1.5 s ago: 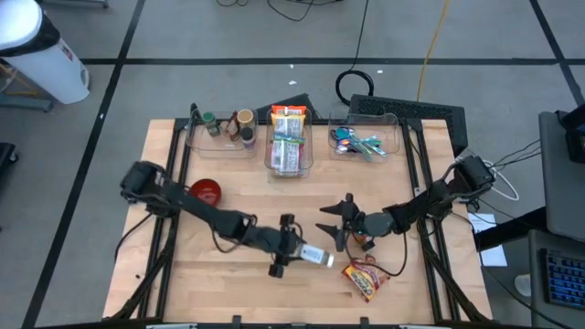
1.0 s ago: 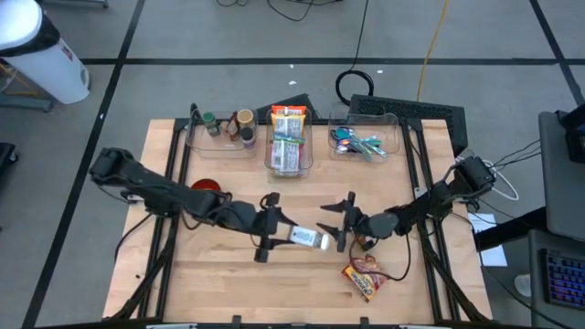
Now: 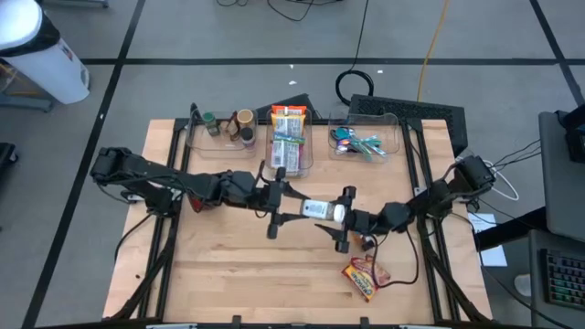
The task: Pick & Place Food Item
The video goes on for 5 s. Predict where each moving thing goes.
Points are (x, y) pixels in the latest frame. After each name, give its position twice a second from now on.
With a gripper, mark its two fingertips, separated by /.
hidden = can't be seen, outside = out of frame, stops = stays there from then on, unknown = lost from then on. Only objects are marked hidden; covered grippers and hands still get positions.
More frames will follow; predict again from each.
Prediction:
robot's left gripper: (311, 201)/(309, 216) (310, 199)/(309, 215) (309, 200)/(307, 215) (308, 195)/(306, 214) (303, 188)/(303, 213) (298, 189)/(298, 208) (299, 194)/(299, 204) (307, 203)/(306, 212) (304, 200)/(303, 209) (302, 199)/(301, 213) (306, 191)/(304, 216)
robot's right gripper: (315, 224)/(318, 205) (312, 222)/(314, 203) (312, 222)/(314, 206) (311, 216)/(314, 202) (310, 213)/(312, 199) stops

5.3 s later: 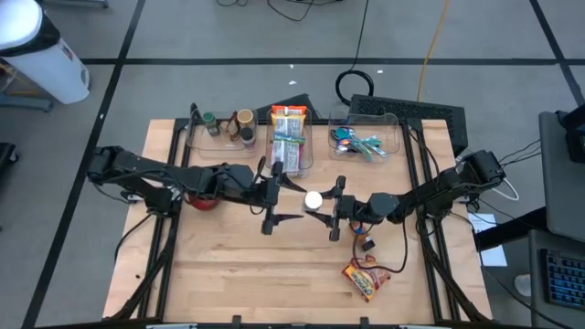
white-capped spice jar: (313, 202) (311, 201) (310, 200) (309, 197) (309, 195) (305, 190) (284, 172) (251, 152) (234, 144) (222, 139) (209, 133)
robot's left gripper: (307, 192)/(304, 216) (312, 186)/(310, 209) (324, 188)/(321, 211) (320, 185)/(319, 203) (320, 188)/(319, 202) (316, 179)/(316, 193) (297, 167)/(299, 180) (264, 144)/(269, 155) (234, 139)/(242, 148) (220, 127)/(230, 131) (207, 123)/(217, 124)
robot's right gripper: (306, 210)/(308, 197) (305, 209)/(307, 196) (305, 210)/(307, 197) (305, 209)/(307, 196) (305, 210)/(307, 197) (304, 210)/(308, 191) (306, 208)/(310, 190) (306, 207)/(311, 189) (306, 206)/(311, 188) stops

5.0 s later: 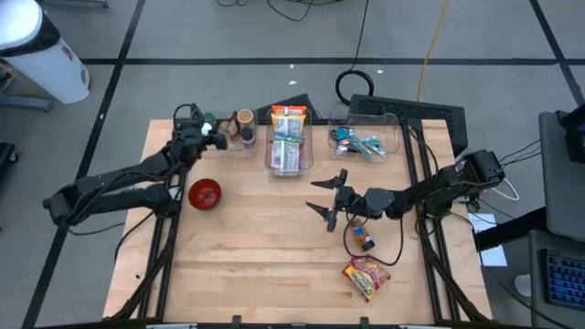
robot's left gripper: (207, 123)/(217, 124) (209, 126)/(219, 127) (206, 129)/(217, 129) (207, 129)/(218, 129) (206, 130)/(218, 129) (206, 127)/(220, 127) (216, 124)/(229, 127) (259, 151)/(263, 161) (268, 174)/(266, 191) (267, 183)/(263, 200) (267, 184)/(263, 201)
robot's right gripper: (306, 202)/(311, 184) (306, 201)/(311, 183) (306, 201)/(311, 183) (306, 201)/(311, 183) (306, 201)/(311, 183) (306, 201)/(311, 183) (306, 202)/(311, 184) (306, 208)/(310, 190) (310, 220)/(315, 201) (328, 256)/(332, 239) (344, 261)/(349, 249)

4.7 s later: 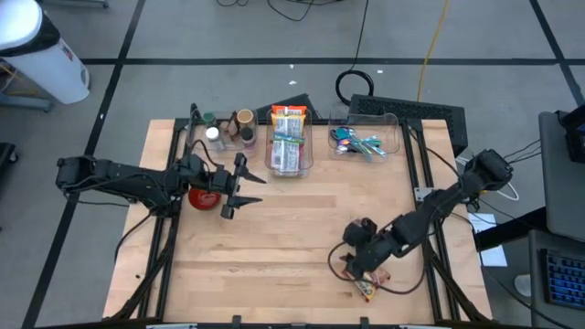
red and yellow snack packet: (366, 278) (366, 278) (366, 278) (367, 279) (367, 278) (367, 277) (357, 269) (332, 241) (315, 217) stops
robot's left gripper: (267, 183)/(263, 200) (268, 186)/(264, 202) (268, 186)/(264, 202) (265, 204)/(258, 220) (267, 201)/(261, 217) (273, 215)/(268, 231) (299, 235)/(294, 253) (312, 219)/(313, 236) (313, 202)/(315, 218) (314, 191)/(315, 208) (317, 196)/(317, 209)
robot's right gripper: (339, 258)/(344, 244) (347, 264)/(352, 252) (336, 259)/(339, 247) (334, 263)/(332, 249) (359, 269)/(352, 256) (366, 265)/(361, 256) (358, 261)/(358, 260) (339, 229)/(339, 229) (321, 209)/(321, 209) stops

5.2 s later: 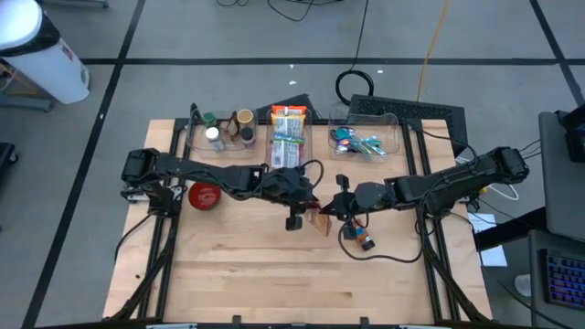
red and yellow snack packet: (315, 218) (307, 199) (298, 179) (293, 156) (291, 151) (291, 156) stops
robot's left gripper: (319, 199)/(318, 206) (318, 202)/(318, 203) (296, 172)/(296, 172) (287, 138)/(287, 138) (288, 138)/(288, 138) (287, 146)/(287, 146) (287, 148)/(288, 149) (286, 137)/(290, 143) (265, 112)/(271, 121) (251, 141)/(253, 154) (252, 170)/(252, 182)
robot's right gripper: (320, 213)/(320, 213) (318, 212)/(318, 211) (315, 195)/(317, 183) (313, 190)/(316, 177) (320, 192)/(323, 181) stops

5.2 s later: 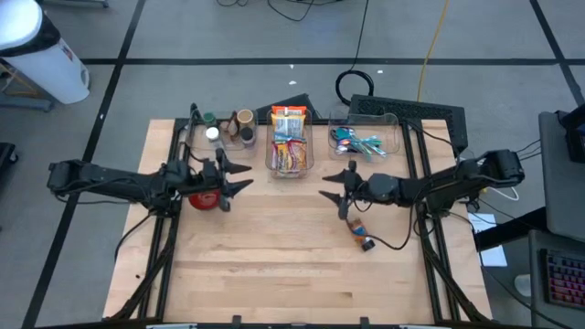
robot's left gripper: (253, 170)/(254, 182) (249, 155)/(252, 168) (250, 157)/(252, 171) (252, 159)/(254, 173) (248, 154)/(251, 168) (245, 152)/(248, 165) (255, 160)/(256, 173) (257, 167)/(257, 180) (259, 176)/(259, 189) (261, 187)/(260, 200) (262, 196)/(260, 208)
robot's right gripper: (319, 193)/(322, 181) (316, 193)/(318, 180) (326, 211)/(330, 199) (353, 236)/(359, 230) (359, 236)/(366, 230) (355, 235)/(364, 227) (355, 234)/(364, 225) (357, 241)/(366, 232) (356, 242)/(364, 232) (360, 232)/(366, 223) (343, 215)/(346, 207)

